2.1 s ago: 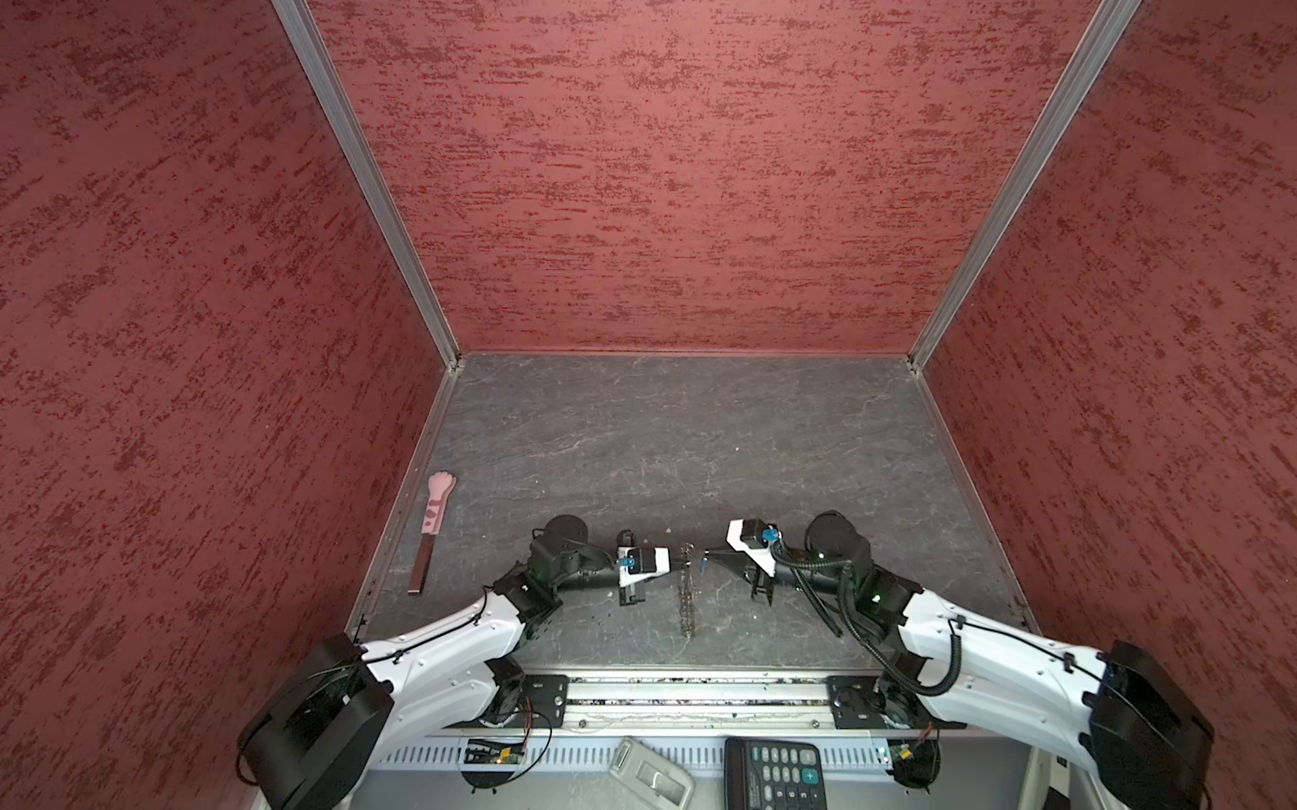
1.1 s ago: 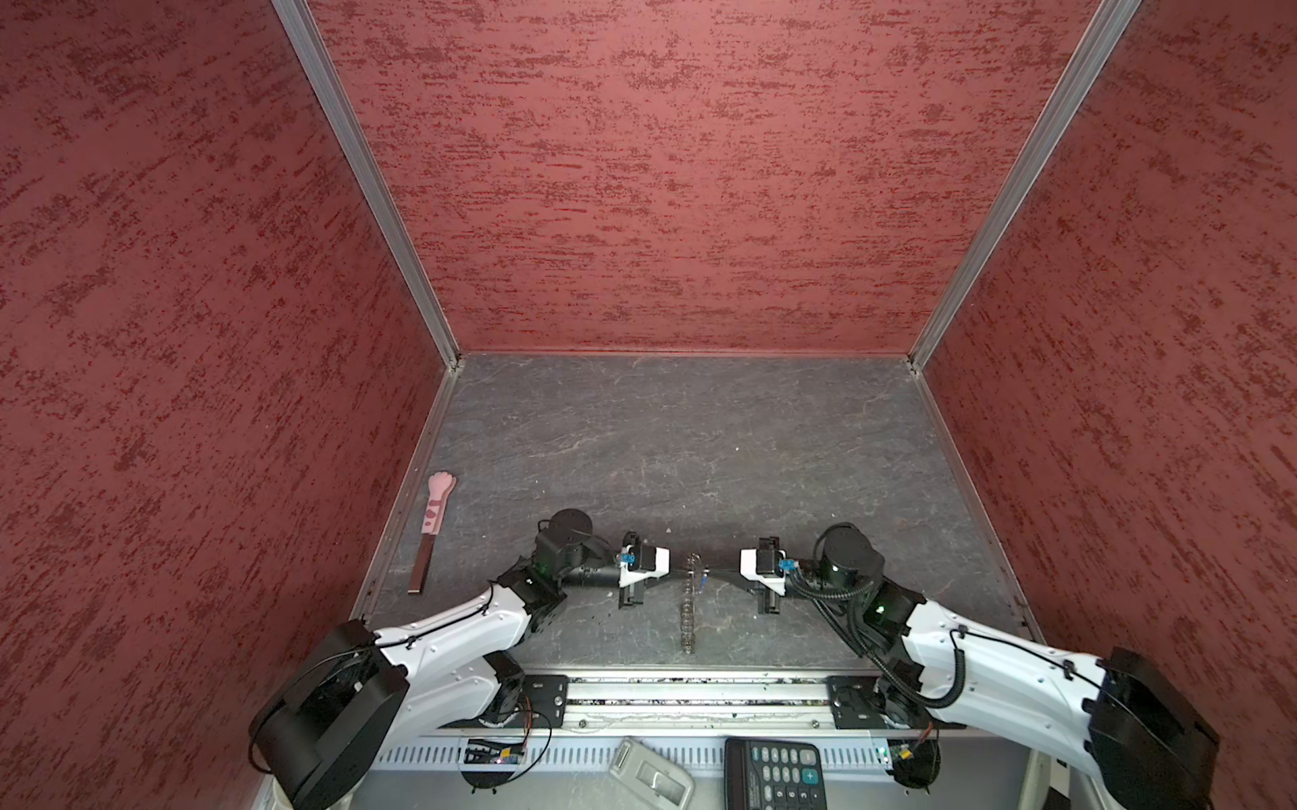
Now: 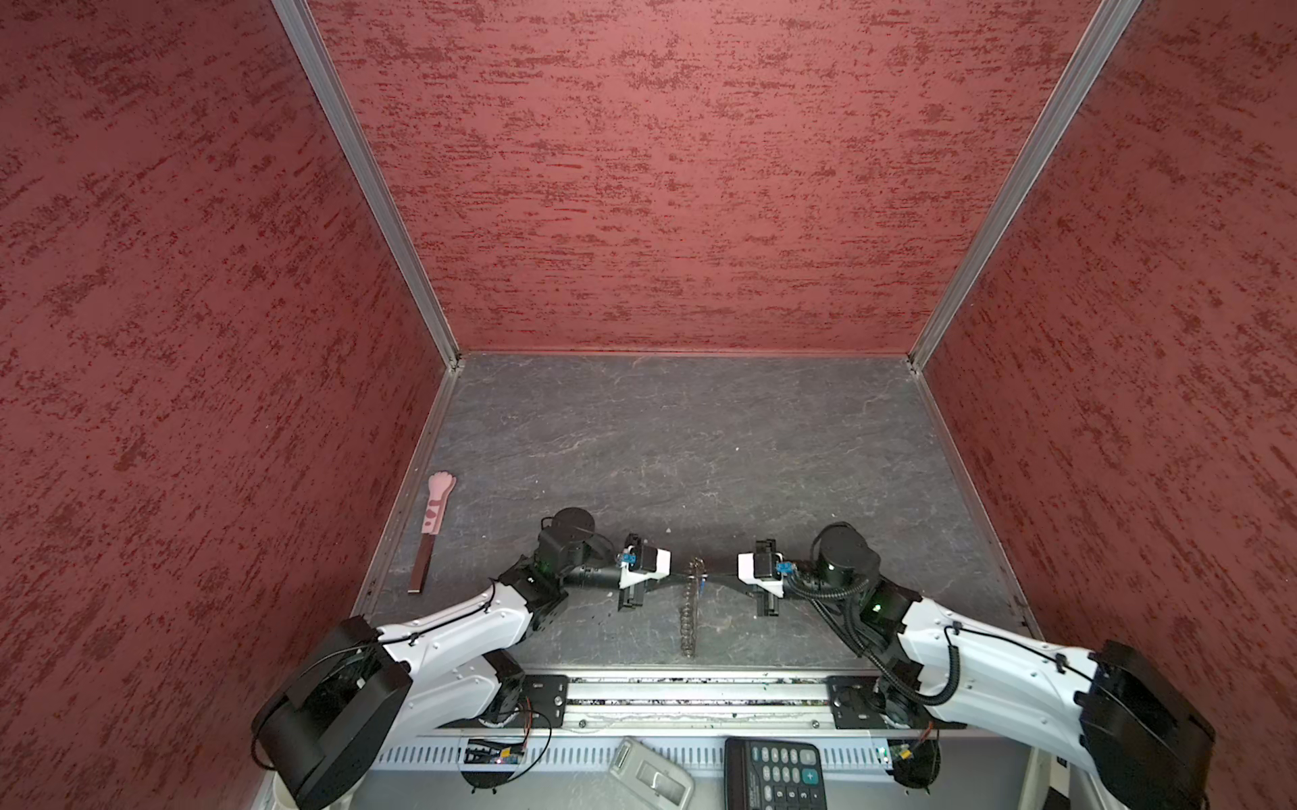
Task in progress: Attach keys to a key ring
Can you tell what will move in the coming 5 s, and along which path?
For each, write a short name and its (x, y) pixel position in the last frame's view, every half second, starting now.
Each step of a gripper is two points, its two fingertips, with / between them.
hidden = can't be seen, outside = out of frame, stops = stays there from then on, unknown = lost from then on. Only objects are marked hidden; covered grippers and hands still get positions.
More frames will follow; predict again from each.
large metal key ring: (687, 612) (687, 612) (688, 613) (690, 614) (692, 613) (697, 610) (699, 614) (709, 624) stops

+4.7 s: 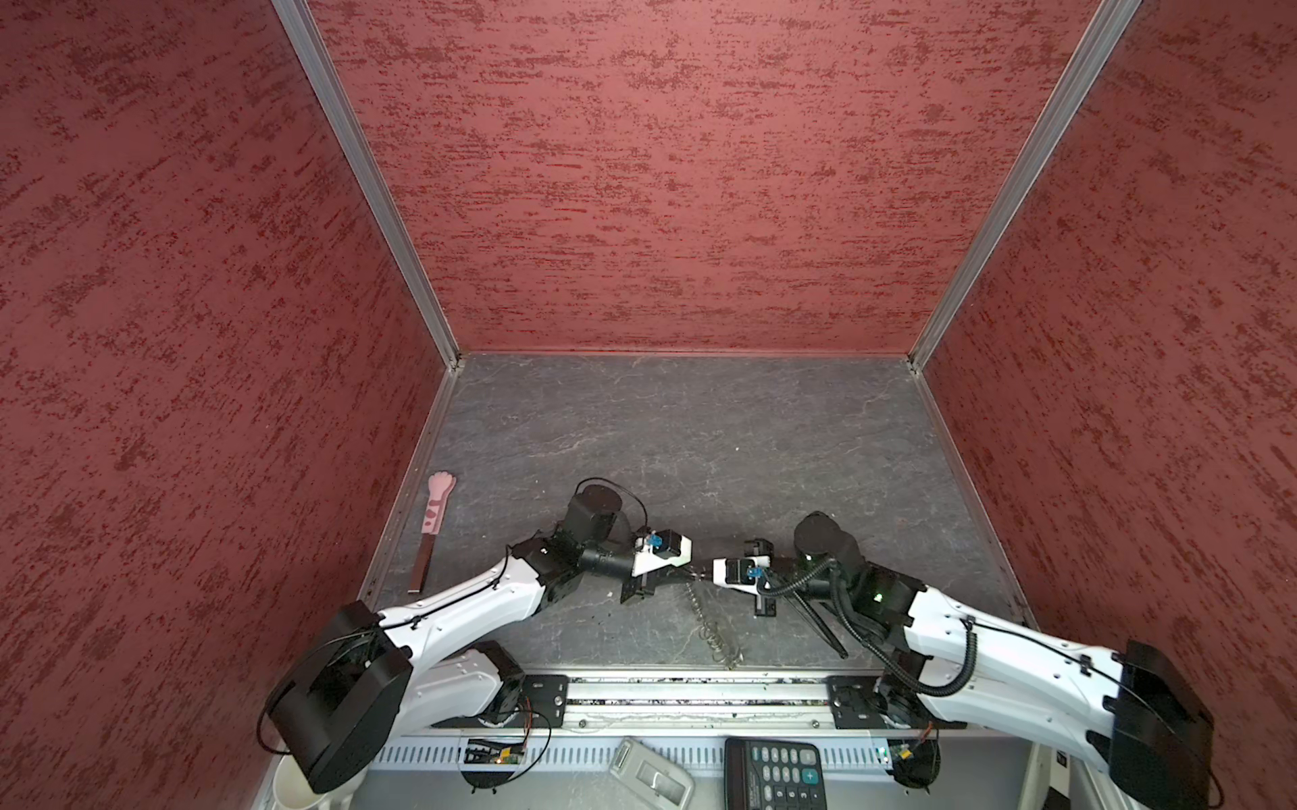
large metal key ring: (713, 620) (710, 614) (709, 612) (703, 601) (707, 589) (709, 589) (707, 593) (709, 593) (720, 588) (721, 583) (710, 569)
blue-headed key: (701, 575) (701, 570) (701, 569) (703, 565) (707, 555) (711, 555) (711, 557) (713, 559) (717, 563) (718, 562) (711, 546)
robot's left gripper: (694, 578)/(694, 578) (696, 573)/(696, 573) (695, 576)/(695, 576) (698, 568)/(698, 568) (700, 556)/(700, 556) (701, 556)/(701, 556) (701, 562)/(701, 562) (702, 561)/(702, 561) (705, 561)/(705, 561) (708, 558)/(708, 558) (701, 542)/(701, 542)
robot's right gripper: (700, 579)/(700, 579) (699, 574)/(699, 574) (698, 575)/(698, 575) (701, 566)/(701, 566) (704, 555)/(704, 555) (707, 553)/(707, 553) (706, 556)/(706, 556) (706, 555)/(705, 553) (705, 552)/(705, 548) (704, 542)/(703, 531) (714, 525)/(715, 512)

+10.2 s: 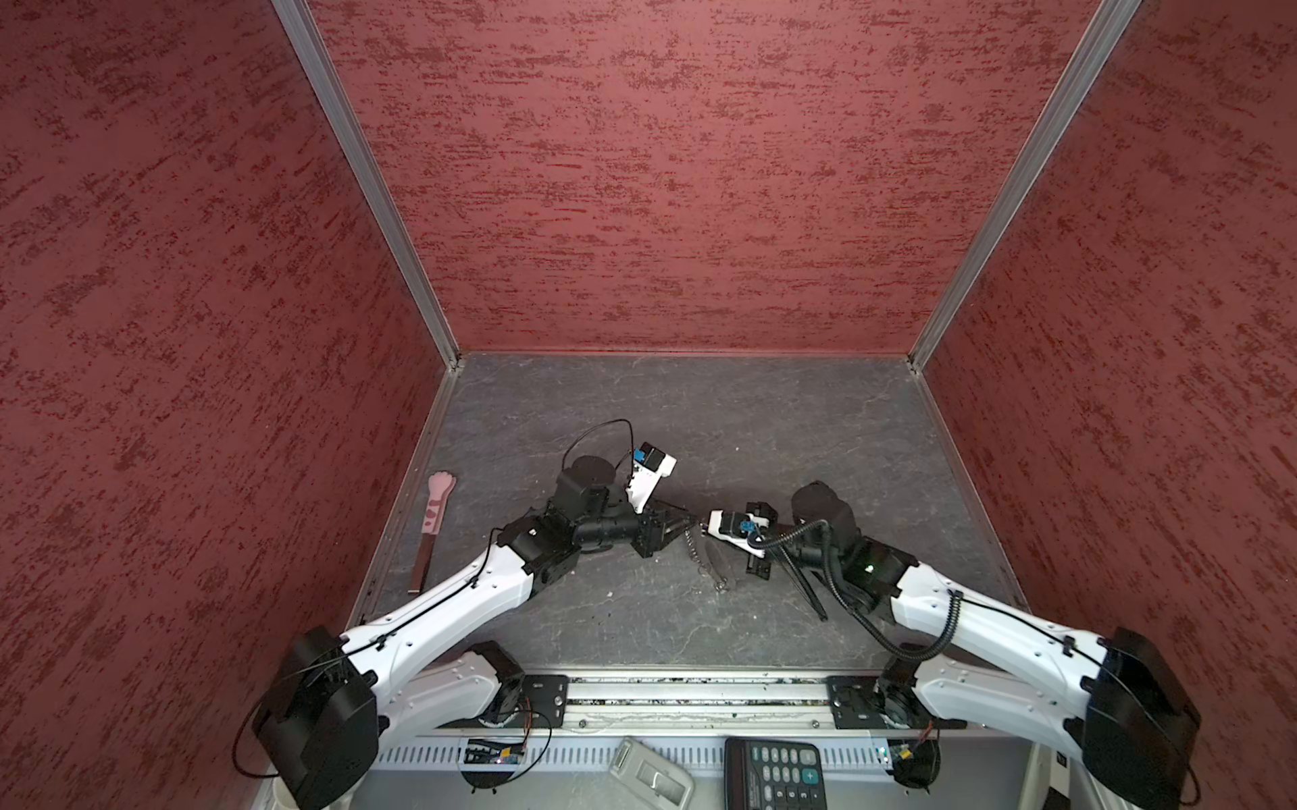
large metal key ring: (705, 557) (705, 557) (707, 556) (709, 555) (707, 551) (702, 558) (701, 565) (701, 569) (705, 575) (705, 585) (713, 577)
robot's left gripper: (688, 514)/(696, 520) (697, 521)/(702, 524) (701, 523)/(701, 523) (697, 516)/(697, 516) (680, 513)/(689, 518) (690, 531)/(695, 542) (696, 533)/(697, 539) (700, 536)/(702, 546) (704, 542)/(707, 556) stops

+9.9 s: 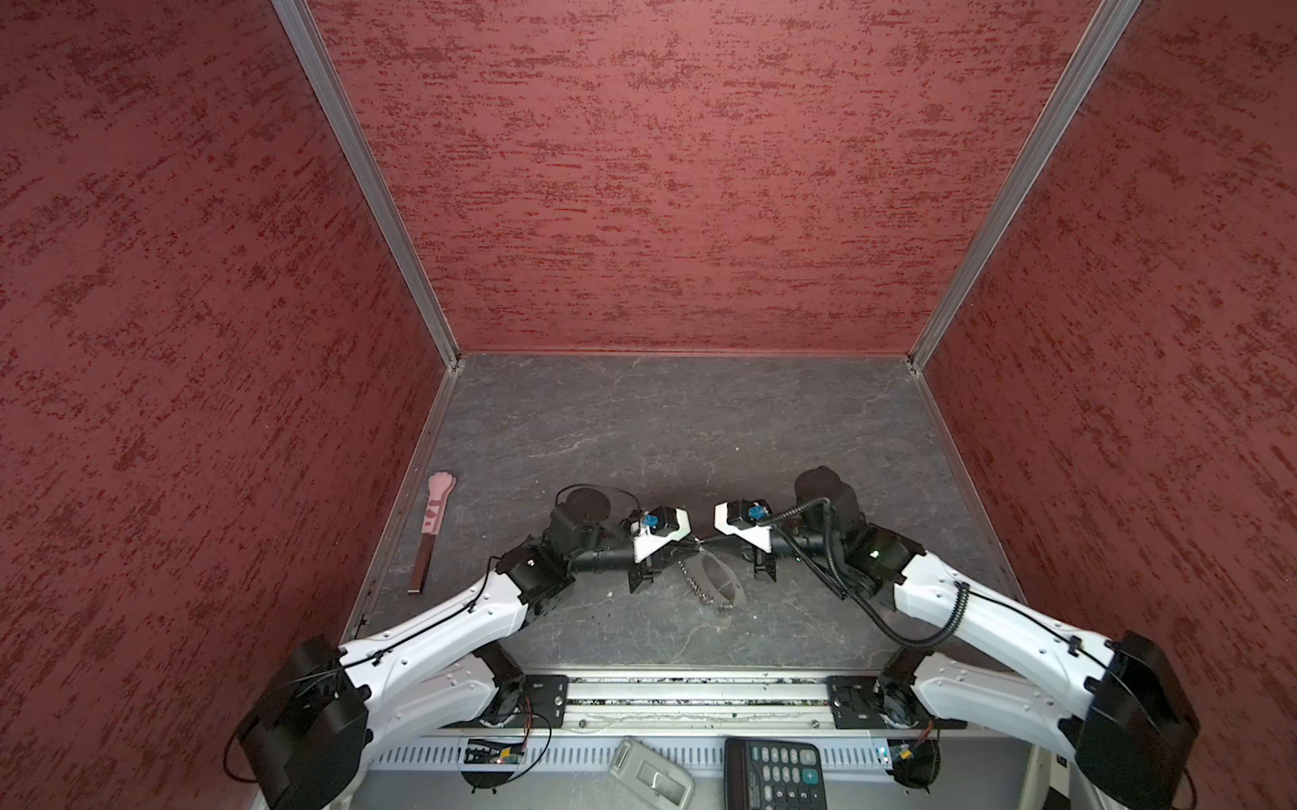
robot's left gripper: (696, 546)/(697, 551) (696, 542)/(697, 550) (692, 531)/(694, 538) (676, 504)/(685, 523) (688, 531)/(692, 551) (698, 557)/(698, 576) (699, 563)/(699, 571) (700, 560)/(700, 562) (697, 538)/(697, 538) (701, 520)/(701, 520) (682, 513)/(688, 522)
robot's right gripper: (701, 544)/(701, 544) (702, 541)/(702, 541) (704, 535)/(704, 535) (706, 538)/(706, 538) (707, 555)/(707, 555) (705, 567)/(705, 567) (705, 569)/(705, 569) (708, 564)/(708, 564) (709, 542)/(709, 542) (714, 520)/(714, 520) (711, 530)/(711, 530)

